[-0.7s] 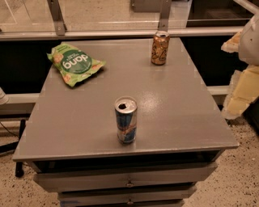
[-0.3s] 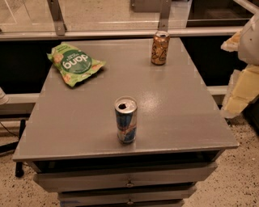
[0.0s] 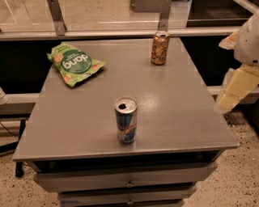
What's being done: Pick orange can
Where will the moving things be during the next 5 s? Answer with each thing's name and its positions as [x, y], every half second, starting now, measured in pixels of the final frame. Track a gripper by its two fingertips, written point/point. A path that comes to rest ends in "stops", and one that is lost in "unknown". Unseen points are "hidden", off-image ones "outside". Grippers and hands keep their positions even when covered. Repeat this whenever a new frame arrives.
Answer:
orange can: [160, 48] [160, 48] [160, 48] [160, 48] [160, 48] [160, 48] [160, 48] [160, 48] [161, 49] [158, 51] [144, 54]
white robot gripper with yellow fingers: [219, 110]/[220, 45] [197, 95]/[209, 39] [182, 82]/[202, 36] [172, 72]/[198, 36] [164, 69]/[190, 41] [155, 68]/[180, 46] [149, 63]/[173, 44] [152, 54]/[165, 42] [154, 51]/[163, 43] [151, 53]/[159, 45] [138, 56]/[146, 48]

